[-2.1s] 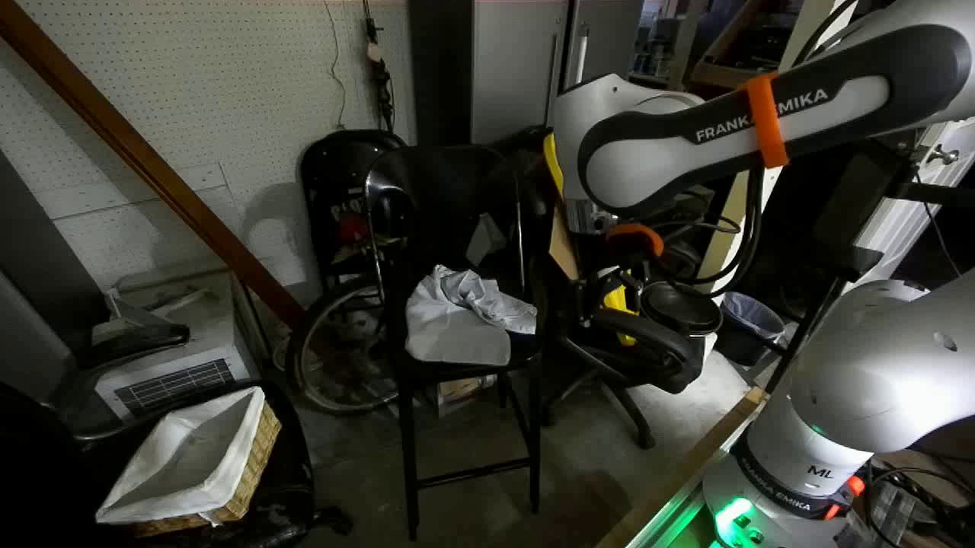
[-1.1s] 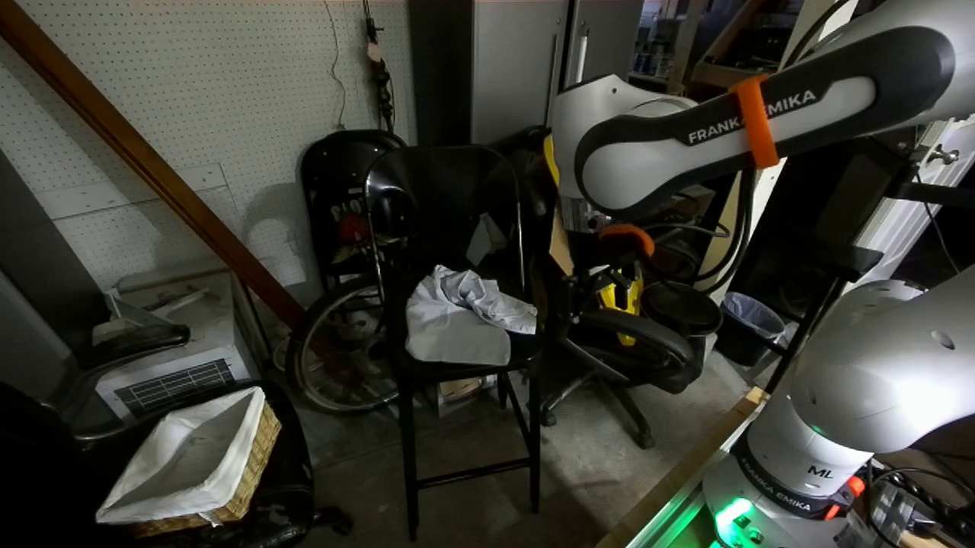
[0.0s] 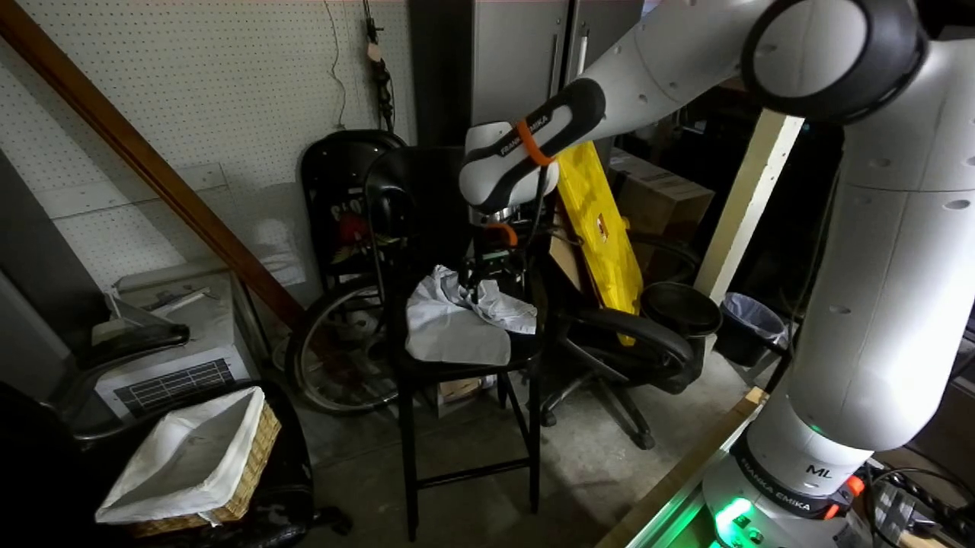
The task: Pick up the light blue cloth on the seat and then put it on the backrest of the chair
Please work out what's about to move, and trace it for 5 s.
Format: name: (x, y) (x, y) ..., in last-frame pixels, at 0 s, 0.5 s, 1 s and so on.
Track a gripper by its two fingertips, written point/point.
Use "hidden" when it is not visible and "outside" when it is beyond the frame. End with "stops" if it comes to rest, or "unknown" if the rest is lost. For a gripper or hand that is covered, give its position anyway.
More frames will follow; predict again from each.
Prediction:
light blue cloth: (465, 318) (465, 318) (465, 318) (465, 318) (465, 318) (465, 319) (465, 319) (460, 313) (440, 282) (421, 237) (420, 217)
gripper: (512, 289)/(477, 300) (490, 284)/(458, 291) (485, 283)/(453, 289) (491, 285)/(460, 293) (490, 295)/(464, 303) (480, 301)/(468, 305) (475, 302)/(474, 302) (464, 276)/(464, 276) (428, 189)/(427, 189) (417, 125)/(417, 125) (419, 121)/(418, 121)

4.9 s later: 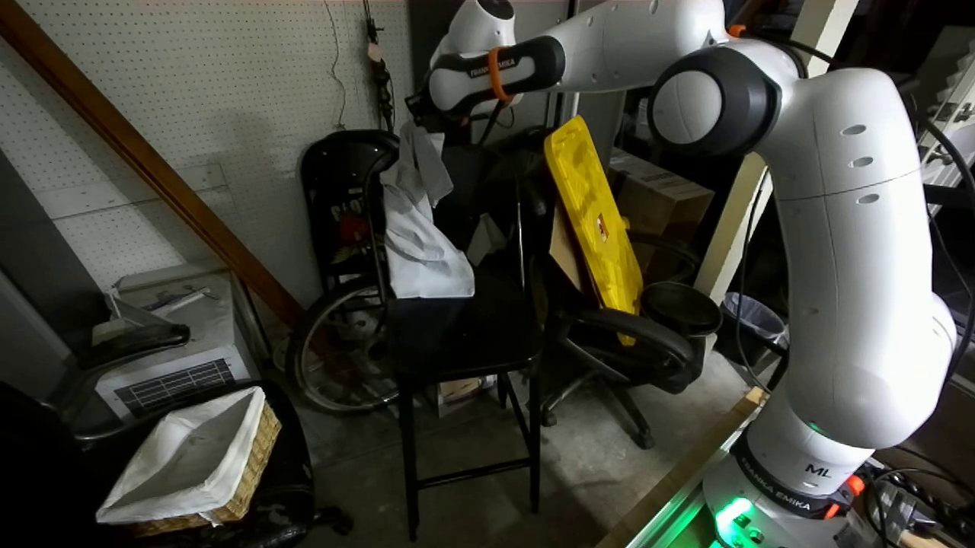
light blue cloth: (421, 219) (419, 201) (419, 186) (420, 177) (425, 173) (441, 183) (447, 191) (450, 195) (450, 199) (451, 204) (452, 209)
gripper: (419, 120)/(418, 120) (408, 108)/(407, 108) (416, 60)/(416, 60) (413, 66)/(413, 67) (431, 52)/(431, 53) (454, 66)/(453, 67) (476, 76)/(475, 77) (472, 72)/(468, 80) (480, 68)/(466, 92) (490, 75)/(475, 105) (462, 81)/(458, 115)

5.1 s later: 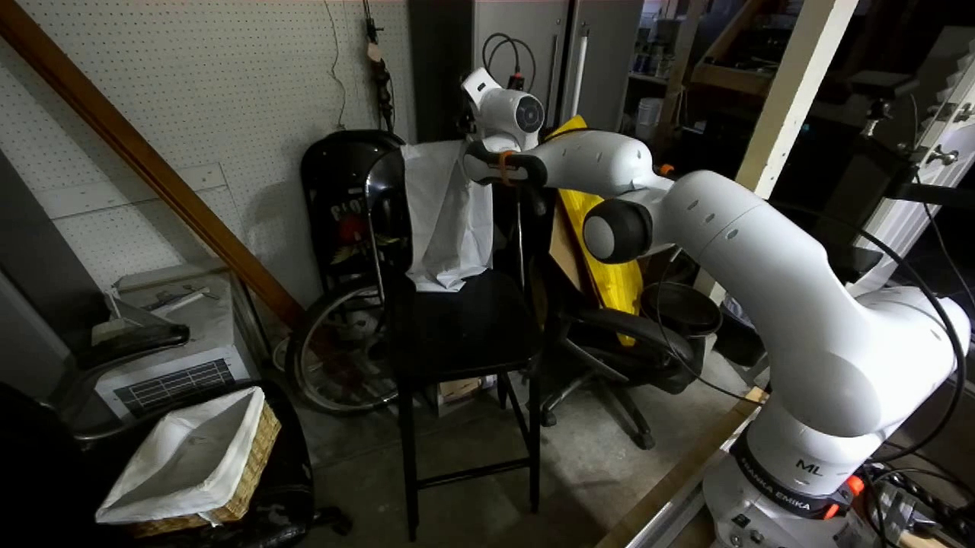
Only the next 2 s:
gripper: (457, 83)/(455, 116) (448, 79)/(455, 112) (481, 76)/(492, 107) (481, 78)/(498, 104) (457, 80)/(478, 103)

